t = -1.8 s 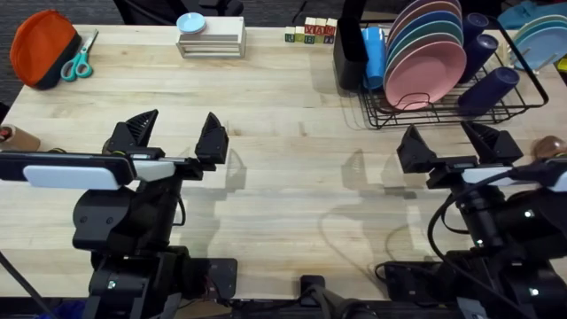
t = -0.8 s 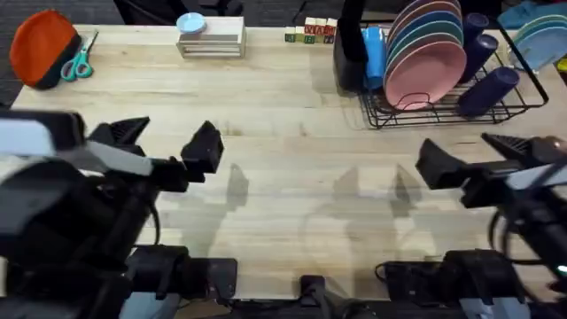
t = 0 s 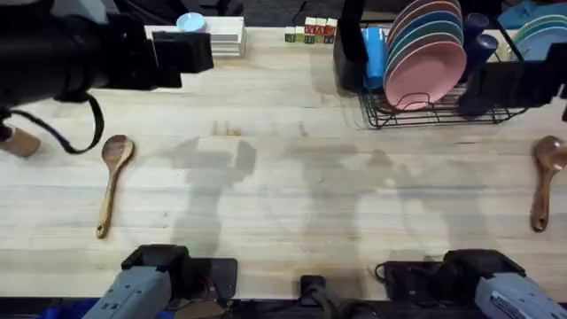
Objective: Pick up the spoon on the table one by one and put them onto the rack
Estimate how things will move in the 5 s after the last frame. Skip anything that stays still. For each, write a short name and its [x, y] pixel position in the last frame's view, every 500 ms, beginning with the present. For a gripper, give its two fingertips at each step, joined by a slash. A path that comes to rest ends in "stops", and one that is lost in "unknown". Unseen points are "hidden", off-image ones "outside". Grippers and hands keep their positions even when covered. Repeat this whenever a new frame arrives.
robot's right gripper: [477, 74]/[545, 71] [475, 78]/[544, 75] [522, 97]/outside outside outside outside outside outside [549, 149]/outside [522, 161]/outside [519, 164]/outside

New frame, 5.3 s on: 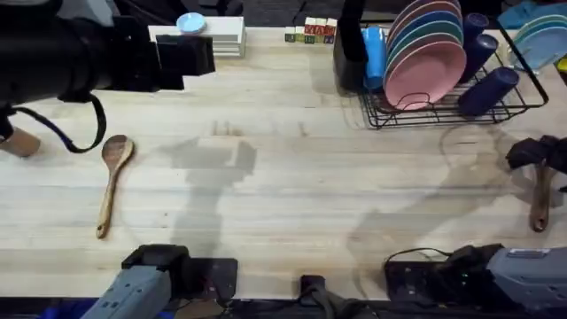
dark brown wooden spoon: [547, 179] [537, 174] [535, 173] [547, 167] [564, 152] [562, 130] [530, 41] [444, 8] [383, 8] [367, 15] [361, 19]
robot's right gripper: [520, 165]/outside [529, 169]/[544, 175] [539, 172]/[540, 172] [549, 166]/[549, 166] outside outside outside outside outside outside outside

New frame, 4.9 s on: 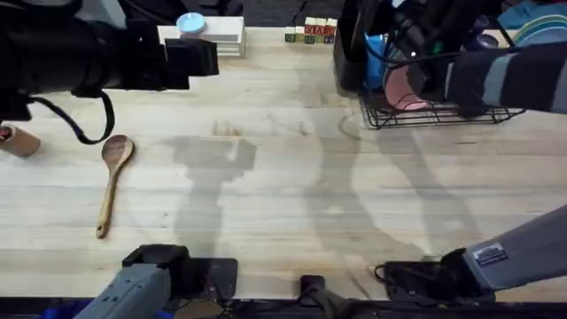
dark brown wooden spoon: [361, 18] [359, 22] [358, 27] stops
robot's left gripper: [144, 59]/[202, 60] [145, 59]/[202, 60] [145, 59]/[202, 60] [145, 59]/[202, 60] [144, 59]/[202, 60] [88, 101]/[150, 92] [12, 126]/[86, 107] [63, 137]/[119, 126] [60, 155]/[115, 146] [66, 173]/[119, 163] [64, 165]/[117, 158]
robot's right gripper: outside [363, 4]/[363, 4] [357, 17]/[364, 17] [354, 9]/[370, 7] [364, 35]/[404, 23] [386, 41]/[438, 24] [389, 41]/[443, 23] [395, 40]/[451, 21] [402, 39]/[460, 21] stops

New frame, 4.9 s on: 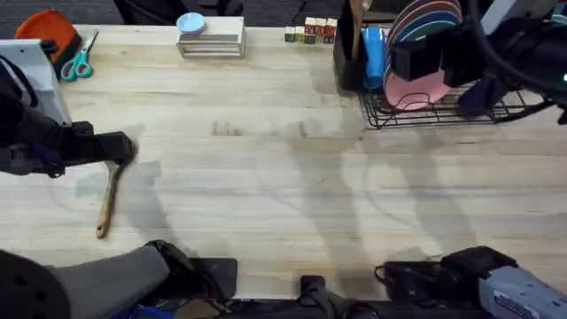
light brown wooden spoon: [112, 183] [112, 183] [112, 183] [112, 183] [112, 183] [120, 183] [124, 164] [129, 146] [176, 85] [252, 32] [304, 13]
robot's left gripper: [64, 168]/[117, 159] [95, 177]/[138, 172] [95, 176]/[138, 172] [96, 172]/[138, 173] [110, 172]/[137, 173] [118, 173]/[129, 173] [120, 174]/[121, 174] [126, 144]/[126, 144] [177, 84]/[177, 84] [266, 16]/[266, 16] outside
robot's right gripper: [402, 41]/[461, 23] [403, 41]/[461, 23] [403, 41]/[461, 23] [403, 41]/[461, 23] [403, 41]/[461, 23] [403, 41]/[461, 23] [403, 41]/[461, 23] [412, 30]/[476, 11] [446, 19]/[523, 0] [443, 27]/[518, 10] [443, 27]/[518, 10]

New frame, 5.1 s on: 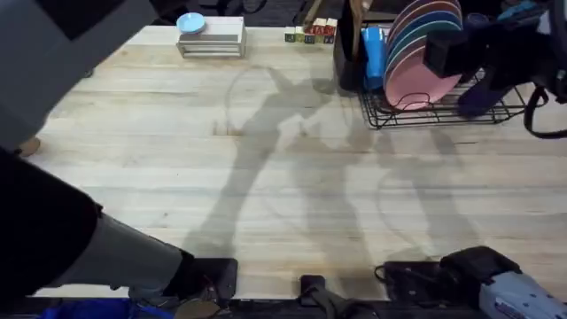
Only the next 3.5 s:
light brown wooden spoon: [314, 11] [348, 13] [376, 16] [375, 22] [373, 28] [384, 35] stops
robot's left gripper: outside outside outside [376, 29]/[377, 29] [357, 35]/[373, 44] [330, 37]/[361, 56] [252, 11]/[294, 33] [155, 30]/[214, 54]
robot's right gripper: [443, 27]/[518, 10] [443, 27]/[518, 10] [443, 27]/[518, 10] [443, 27]/[518, 10] [443, 27]/[518, 10] [443, 27]/[518, 10] [436, 50]/[506, 35] [465, 65]/[538, 61]

